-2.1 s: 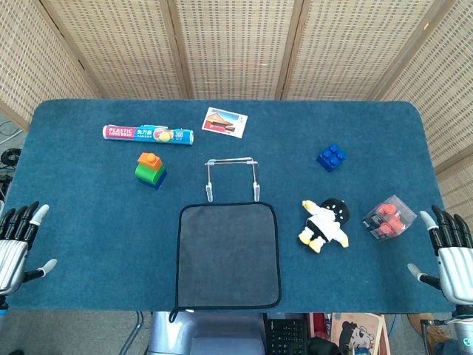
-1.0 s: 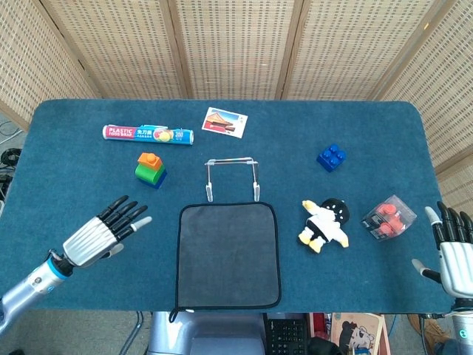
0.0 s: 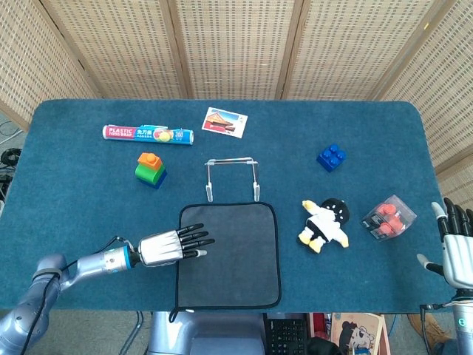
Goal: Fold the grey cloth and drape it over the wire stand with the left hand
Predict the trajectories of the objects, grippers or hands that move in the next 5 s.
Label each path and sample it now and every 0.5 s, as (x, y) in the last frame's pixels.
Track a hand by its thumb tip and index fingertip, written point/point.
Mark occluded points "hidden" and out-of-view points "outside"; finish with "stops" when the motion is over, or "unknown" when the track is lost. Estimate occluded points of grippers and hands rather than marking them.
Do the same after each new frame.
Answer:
grey and blue cloth: (228, 256) (228, 256) (228, 256) (229, 255) (230, 254) (228, 254) (217, 253) (186, 248) (168, 246) (171, 246) (177, 246)
left robot hand: (181, 259)/(205, 253) (185, 256)/(207, 249) (186, 255)/(206, 249) (188, 253)/(199, 250) (189, 249)/(197, 247) (185, 248)/(193, 246) (172, 244)/(179, 242) (137, 237)/(144, 234) (121, 235)/(128, 232) (151, 243)/(158, 240) (177, 248)/(184, 247)

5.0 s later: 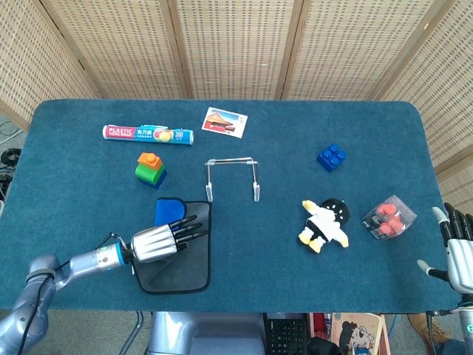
left robot hand: (177, 248)/(184, 247) (193, 243)/(200, 241) (200, 247)/(219, 242) (191, 243)/(216, 233) (171, 247)/(192, 235) (152, 259)/(166, 248) (153, 259)/(165, 251) (162, 259)/(171, 255) (178, 264)/(186, 262) (196, 270)/(210, 264) (205, 268)/(235, 251)
right robot hand: (419, 262)/(435, 209) (420, 261)/(435, 208) (420, 262)/(436, 208) (419, 263)/(434, 209) (416, 264)/(430, 211) (412, 265)/(424, 211) (412, 265)/(424, 212) (413, 264)/(426, 211) (414, 264)/(428, 211) (416, 264)/(430, 211) (417, 264)/(432, 211)

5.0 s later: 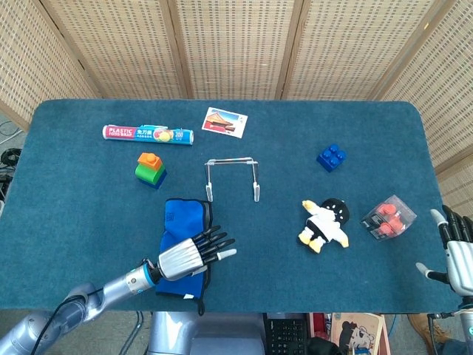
left robot hand: (205, 268)/(235, 251) (191, 238)/(214, 207) (180, 222)/(197, 186) (179, 217)/(192, 185) (181, 213)/(192, 187) (177, 211)/(185, 192) (174, 211)/(183, 192) (174, 213)/(183, 197) (174, 212)/(182, 199) (177, 211)/(181, 201) (178, 212)/(180, 203)
right robot hand: (417, 264)/(432, 211) (416, 264)/(430, 211) (414, 265)/(427, 212) (413, 265)/(425, 212) stops

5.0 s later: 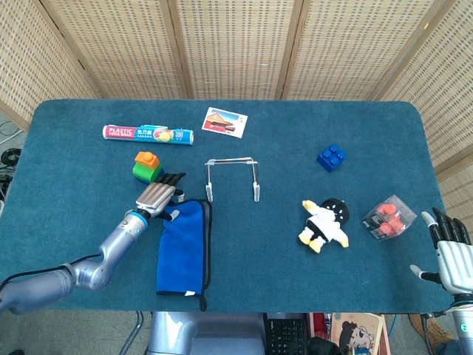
grey and blue cloth: (185, 247) (185, 246) (189, 241) (202, 222) (217, 178) (225, 148) (242, 117) (236, 132) (223, 143) (223, 155) (227, 169)
left robot hand: (178, 212)/(180, 203) (178, 211)/(180, 202) (182, 205)/(186, 196) (192, 198)/(195, 188) (200, 162)/(203, 151) (216, 114)/(217, 101) (233, 89)/(233, 76) (226, 106)/(226, 95) (210, 122)/(211, 110) (212, 143)/(214, 133) (218, 171)/(222, 163)
right robot hand: (412, 266)/(423, 213) (410, 267)/(422, 214) (412, 266)/(425, 213) (414, 266)/(430, 212) (418, 263)/(434, 210) (421, 260)/(439, 207) (424, 258)/(442, 206) (423, 258)/(441, 206) (421, 259)/(439, 207) stops

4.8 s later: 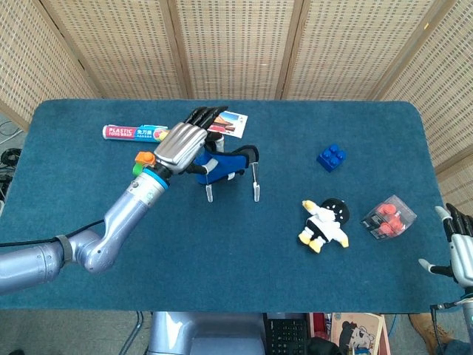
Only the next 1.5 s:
grey and blue cloth: (225, 165) (230, 175) (228, 178) (227, 180)
left robot hand: (217, 160)/(220, 152) (220, 186)/(225, 180) (225, 192)/(243, 156) (195, 181)/(211, 129)

